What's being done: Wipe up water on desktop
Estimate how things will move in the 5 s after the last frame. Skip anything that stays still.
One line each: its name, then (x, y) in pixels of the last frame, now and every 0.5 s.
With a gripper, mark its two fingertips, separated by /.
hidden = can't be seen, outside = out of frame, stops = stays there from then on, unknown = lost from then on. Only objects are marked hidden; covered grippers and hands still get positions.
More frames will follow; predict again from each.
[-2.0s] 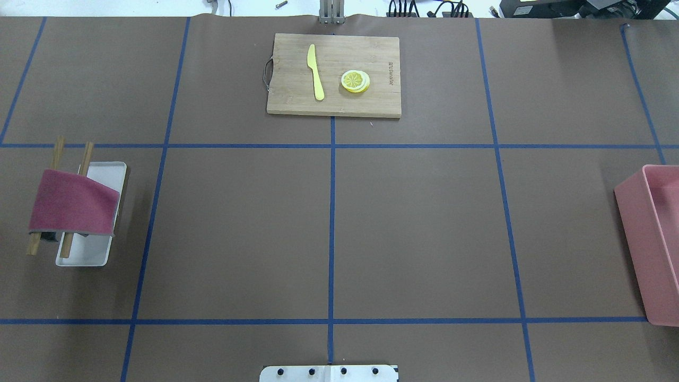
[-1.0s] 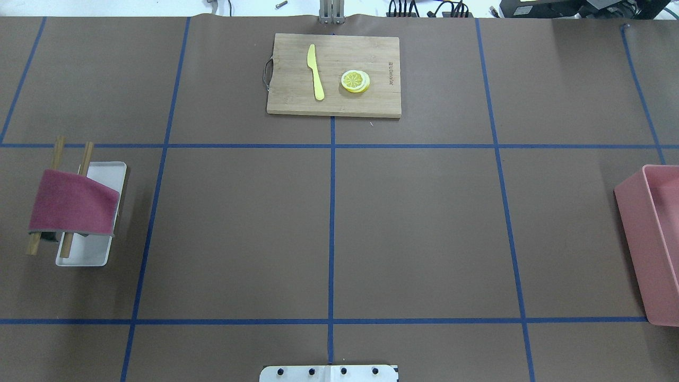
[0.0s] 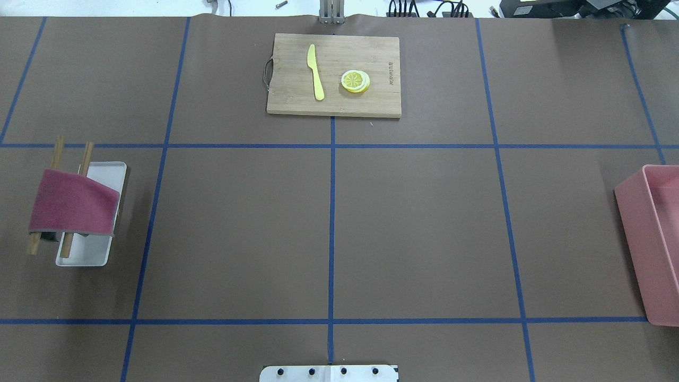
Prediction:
pink cloth: (73, 203) (73, 203) (73, 203) (73, 203) (73, 203) (74, 203) (75, 203) (72, 202) (70, 197) (170, 165) (300, 156)
robot's left gripper: outside outside outside (12, 161)/(44, 162) (30, 187)/(61, 185) (39, 193)/(60, 191) (45, 192)/(54, 192) (45, 193)/(47, 193) (58, 186)/(60, 186) (144, 147)/(146, 146) (286, 140)/(288, 139)

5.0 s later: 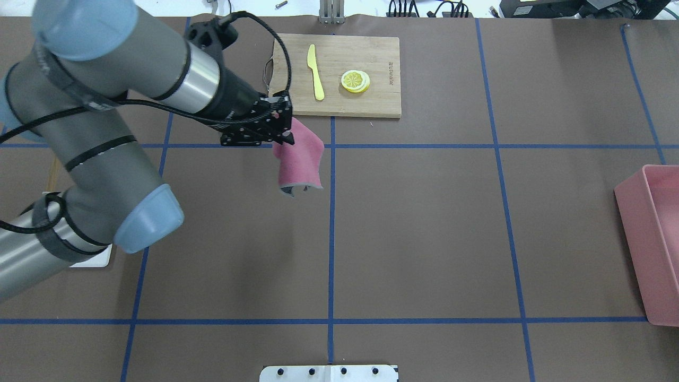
pink cloth: (300, 156) (341, 158) (394, 159) (396, 160) (399, 160) (402, 158) (405, 156) (411, 160) (412, 166) (410, 168) (401, 171)
robot's left gripper: (286, 140)/(288, 139) (364, 138)/(366, 136) (393, 136)/(395, 135) (397, 140)/(399, 139) (398, 140)/(400, 138) (401, 135)/(403, 133) (404, 133)/(406, 132) (408, 140)/(409, 138) (411, 145)/(413, 143) (413, 145)/(416, 142) (383, 141)/(410, 117)
robot's right gripper: outside (596, 168)/(605, 143) (480, 169)/(496, 142) (425, 185)/(446, 156) (410, 188)/(435, 160) (400, 191)/(426, 163) (399, 188)/(427, 162) (402, 180)/(427, 157) (408, 170)/(415, 164) (410, 168)/(412, 167) (407, 176)/(409, 175)

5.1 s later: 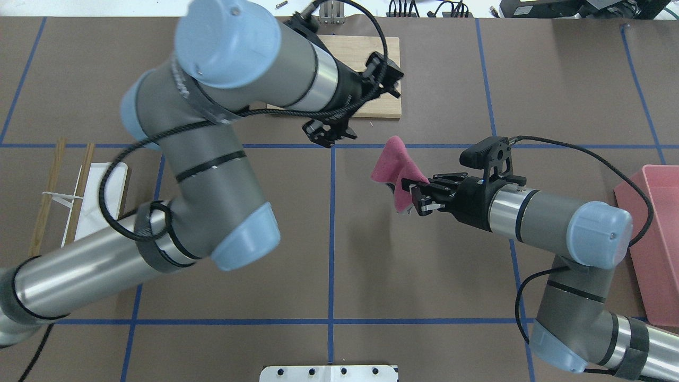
pink cloth: (398, 172) (362, 200) (352, 248) (419, 249) (487, 242) (475, 239) (400, 259) (446, 246) (492, 234) (536, 211) (629, 189)
robot's left gripper: (358, 130)/(394, 96) (246, 74)/(281, 32) (173, 59)/(204, 18) (144, 52)/(174, 9) (110, 55)/(142, 13) (102, 55)/(135, 14) (95, 62)/(131, 29) (84, 78)/(122, 52) (86, 87)/(124, 63) (85, 90)/(124, 65) (89, 92)/(127, 70)
robot's right gripper: (403, 182)/(404, 181) (357, 211)/(359, 210) (357, 254)/(359, 253) (440, 246)/(442, 246) (513, 238)/(515, 237) (447, 240)/(449, 239) (385, 248)/(387, 248) (442, 235)/(444, 236) (509, 234)/(512, 233) (545, 208)/(547, 208) (656, 188)/(658, 188)

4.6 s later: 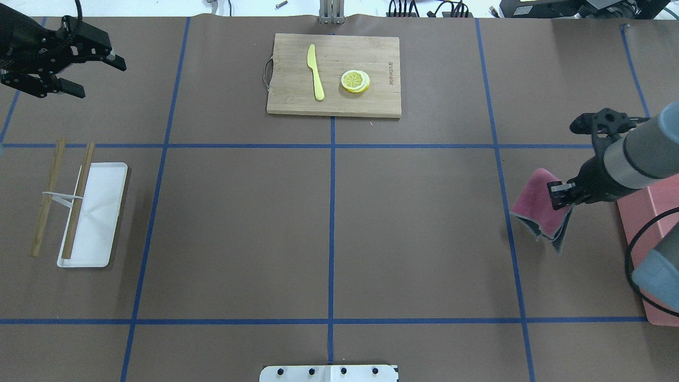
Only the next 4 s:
pink cloth: (542, 207) (643, 187) hidden hidden (673, 233) stops
robot's left gripper: (86, 90)/(124, 66) (90, 93)/(127, 70) (93, 95)/(129, 73) (88, 106)/(124, 85) (14, 132)/(52, 131) outside outside outside outside
robot's right gripper: (557, 205)/(559, 205) (674, 186)/(677, 186) outside outside outside outside outside outside outside

